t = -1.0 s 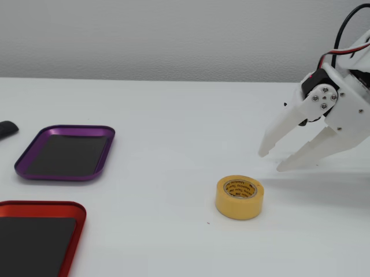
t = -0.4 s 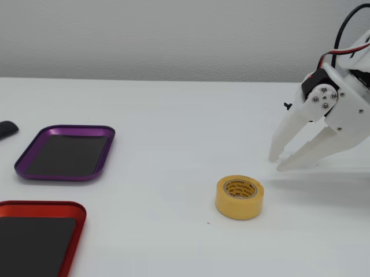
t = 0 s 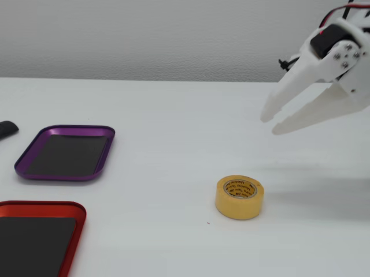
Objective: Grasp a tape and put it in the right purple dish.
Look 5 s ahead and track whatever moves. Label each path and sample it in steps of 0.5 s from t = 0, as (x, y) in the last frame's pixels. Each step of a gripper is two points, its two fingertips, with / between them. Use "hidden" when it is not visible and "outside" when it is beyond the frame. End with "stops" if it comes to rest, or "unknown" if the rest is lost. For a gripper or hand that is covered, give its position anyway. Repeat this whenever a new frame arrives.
yellow tape roll: (239, 197) (239, 197) (239, 197) (244, 199) (196, 129) (153, 58) (119, 92) (95, 113) (67, 136) (62, 140) (62, 140)
white robot gripper: (263, 120)/(274, 132) (264, 183)/(295, 181) (240, 188)/(272, 187) (244, 200)/(270, 203) (201, 131)/(213, 147) (160, 62)/(165, 81) (126, 96)/(133, 112) (105, 112)/(115, 126) (93, 110)/(112, 124) (143, 89)/(167, 113) (208, 62)/(236, 99)

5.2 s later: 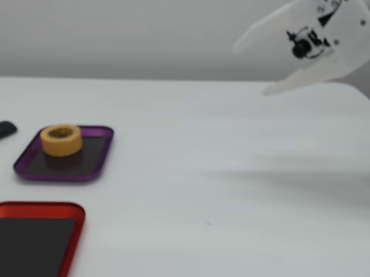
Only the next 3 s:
white robot gripper: (234, 52)/(264, 93) (263, 123)/(279, 143) (281, 166)/(288, 174) stops

